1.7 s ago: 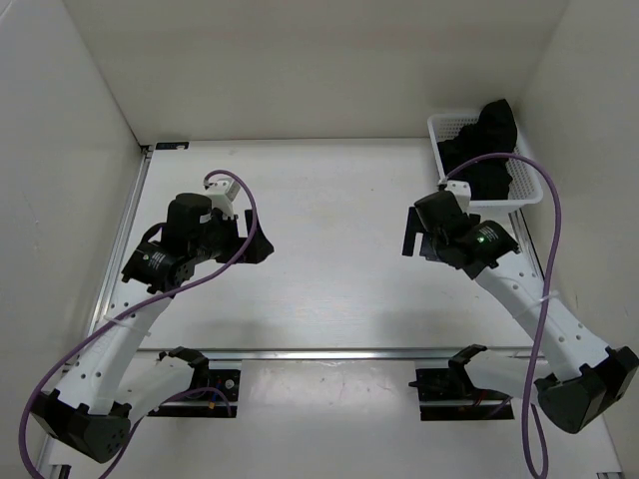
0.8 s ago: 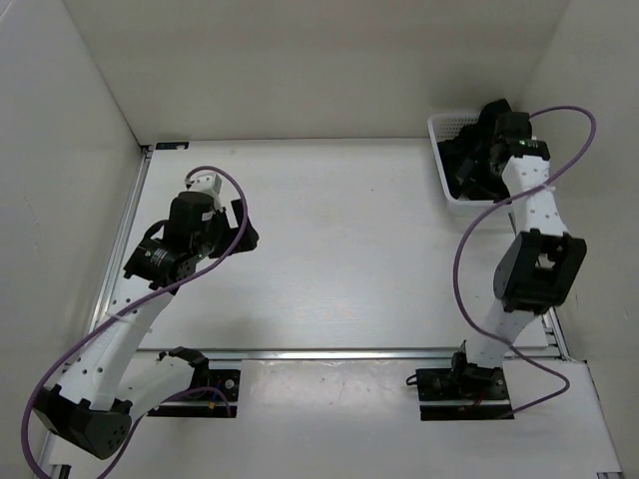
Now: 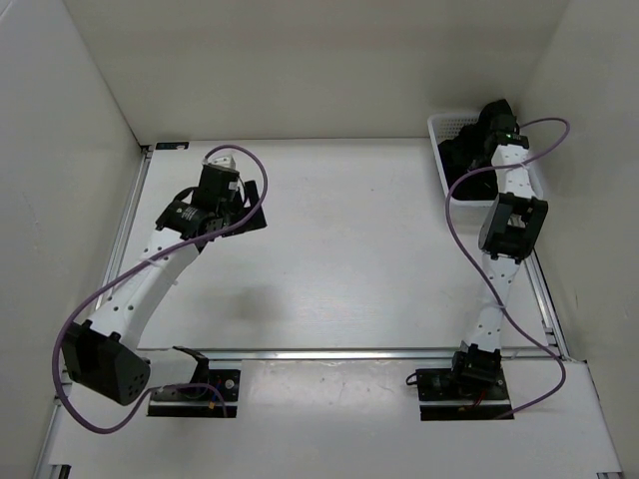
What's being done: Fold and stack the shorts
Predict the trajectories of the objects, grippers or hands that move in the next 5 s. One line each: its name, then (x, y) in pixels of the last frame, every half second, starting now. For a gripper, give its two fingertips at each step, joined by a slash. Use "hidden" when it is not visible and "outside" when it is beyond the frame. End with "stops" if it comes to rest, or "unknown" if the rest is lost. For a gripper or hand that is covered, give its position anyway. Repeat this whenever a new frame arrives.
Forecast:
black shorts: (480, 156) (477, 137) (417, 173) (361, 238) (352, 264) (353, 264) (336, 211) (314, 166) (313, 214) (313, 244) (314, 244)
robot's left gripper: (229, 228)/(262, 220) (235, 231)/(268, 223) (222, 217)/(255, 206) (237, 231)/(269, 223) (260, 311)/(290, 303) (286, 298)/(286, 298) (268, 236)/(268, 236) (200, 141)/(203, 139) (221, 277)/(232, 270) (231, 256)/(258, 242) (253, 239)/(277, 231)
robot's right gripper: (473, 184)/(473, 184) (502, 99)/(502, 99) (433, 66)/(433, 66) (395, 203)/(422, 212) (413, 269)/(438, 283) (407, 266)/(426, 280) (405, 215)/(405, 215) (385, 123)/(385, 123) (404, 294)/(421, 298) (382, 270)/(405, 277) (371, 287)/(394, 292)

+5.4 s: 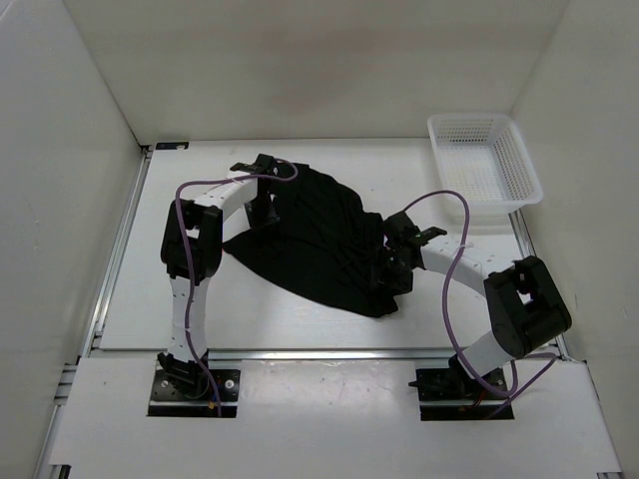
black shorts: (315, 244) (315, 244) (316, 243) (316, 246) (316, 247) (316, 247) (318, 243) (322, 229) (329, 194) (314, 238) (313, 239)
robot's left gripper: (265, 237)/(267, 236) (264, 238)/(264, 238) (261, 232)/(261, 232) (258, 230)/(263, 229) (258, 237)/(271, 234) (269, 244)/(269, 244) (261, 227)/(261, 227) (251, 194)/(251, 194) (232, 171)/(233, 170) (233, 269)/(240, 265) (212, 311)/(236, 290)
robot's right gripper: (370, 290)/(388, 293) (379, 290)/(379, 290) (388, 280)/(388, 280) (393, 286)/(393, 286) (394, 288)/(394, 288) (394, 288)/(394, 288) (394, 281)/(394, 281) (407, 238)/(407, 238) (417, 193)/(422, 194) (410, 279)/(419, 284) (372, 277)/(393, 293)

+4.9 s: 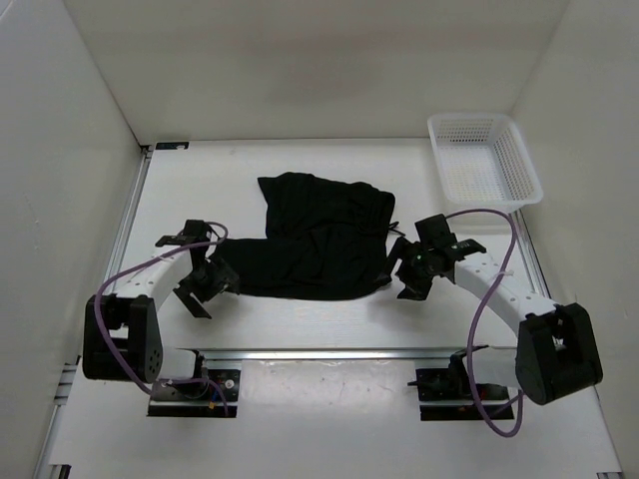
black shorts: (313, 239) (313, 239) (303, 198) (314, 208) (308, 160) (317, 205) (333, 250) (333, 250) (333, 250) (331, 250) (314, 249)
robot's left gripper: (211, 315)/(236, 293) (223, 291)/(229, 286) (220, 210)/(220, 210) (223, 241)/(223, 241) (215, 129)/(215, 129) (224, 244)/(231, 239) (228, 213)/(244, 204) (284, 199)/(306, 192) (298, 198)/(317, 191) (301, 199)/(301, 199) (251, 195)/(255, 194)
robot's right gripper: (375, 279)/(397, 294) (366, 278)/(379, 287) (364, 200)/(364, 200) (391, 254)/(391, 254) (391, 134)/(391, 135) (408, 245)/(411, 246) (421, 255)/(425, 256) (392, 234)/(407, 239) (396, 243)/(418, 250) (405, 247)/(405, 247) (393, 248)/(393, 248)

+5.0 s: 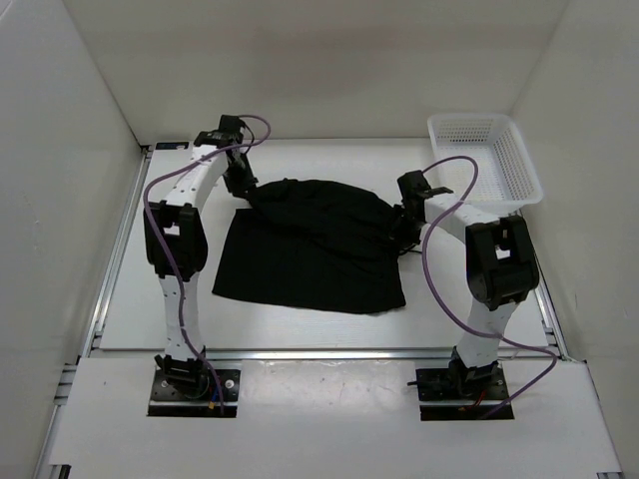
robot's left gripper: (248, 198)/(252, 197) (211, 235)/(230, 225) (212, 297)/(226, 287) (229, 299)/(229, 299) (214, 289)/(240, 267) (235, 195)/(257, 185) (253, 206)/(269, 199) (247, 194)/(247, 194) (242, 172)/(256, 167) (254, 208)/(262, 205) (254, 207)/(254, 207)
robot's right gripper: (393, 248)/(393, 248) (390, 243)/(413, 248) (390, 295)/(412, 304) (402, 301)/(402, 301) (405, 286)/(430, 295) (394, 207)/(408, 210) (392, 219)/(403, 220) (402, 213)/(402, 213) (405, 205)/(405, 205) stops

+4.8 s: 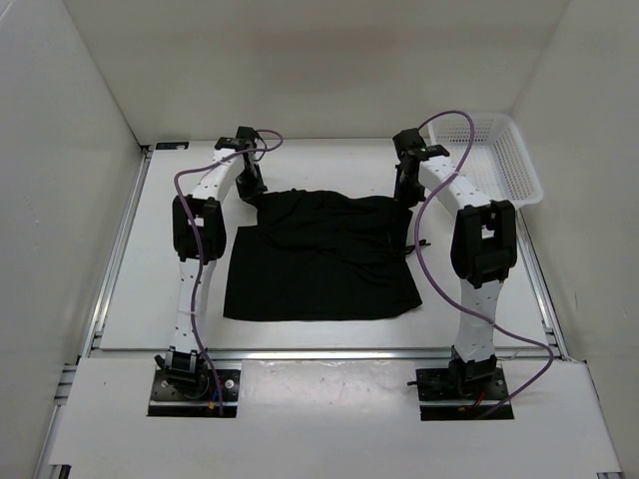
black shorts: (321, 258) (320, 259) (316, 262) (316, 262) (316, 262) (314, 257) (313, 253) (313, 234) stops
robot's left gripper: (260, 208)/(260, 208) (226, 195)/(226, 195) (216, 211)/(236, 201) (278, 191)/(299, 186) (279, 201)/(293, 198) (270, 194)/(270, 194) (236, 166)/(236, 166) (227, 138)/(227, 138) (226, 162)/(248, 148) (200, 207)/(225, 190) (223, 309)/(243, 293)
robot's right gripper: (405, 207)/(405, 207) (408, 211)/(408, 211) (407, 212)/(407, 212) (407, 214)/(407, 214) (407, 214)/(407, 214) (407, 214)/(407, 214) (405, 213)/(405, 213) (411, 188)/(411, 188) (394, 177)/(419, 182) (401, 234)/(424, 241) (395, 258)/(415, 265)

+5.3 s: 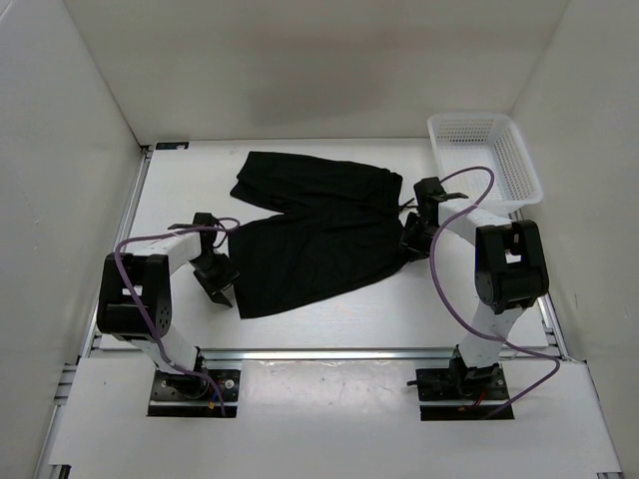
black shorts: (313, 231) (317, 231) (328, 243) (330, 245) (330, 245) (325, 251) (320, 256) stops
robot's left gripper: (232, 304)/(246, 294) (250, 295)/(250, 295) (231, 293)/(254, 277) (258, 197)/(277, 189) (268, 209)/(278, 205) (256, 219)/(256, 219) (240, 239)/(240, 239) (220, 206)/(230, 201) (241, 205)/(255, 199) (246, 207)/(252, 204) (251, 203)/(251, 203)
robot's right gripper: (401, 255)/(410, 259) (410, 267)/(410, 267) (409, 293)/(434, 303) (408, 213)/(419, 217) (409, 213)/(422, 216) (416, 215)/(416, 215) (412, 216)/(412, 216) (407, 213)/(416, 215) stops

